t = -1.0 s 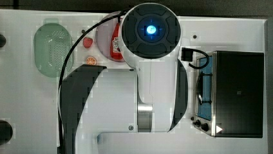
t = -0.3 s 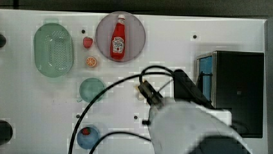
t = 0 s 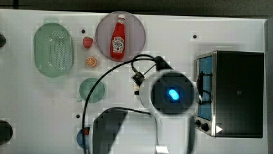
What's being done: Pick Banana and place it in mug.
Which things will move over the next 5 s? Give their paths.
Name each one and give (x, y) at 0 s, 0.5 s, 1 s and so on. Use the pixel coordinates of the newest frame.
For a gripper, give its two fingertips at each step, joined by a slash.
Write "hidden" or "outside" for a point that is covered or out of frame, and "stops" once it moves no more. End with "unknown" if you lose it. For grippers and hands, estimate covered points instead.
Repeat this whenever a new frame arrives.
yellow peeled banana: (142, 91) hidden hidden hidden hidden hidden hidden hidden (87, 103) hidden hidden
gripper: (159, 103)/(141, 83) (152, 101)/(135, 92) (149, 96)/(134, 90) (147, 93)/(132, 88) (145, 94)/(138, 92) (150, 89)/(141, 85) (129, 89)/(117, 84) (72, 100)/(62, 95) (86, 110)/(79, 105) (97, 102)/(82, 90) (94, 103)/(77, 87)

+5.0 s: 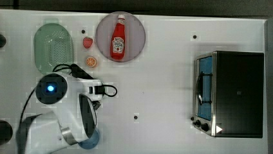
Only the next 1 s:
gripper: (94, 102)/(77, 88) (117, 94)/(97, 69) (169, 111)/(154, 85)

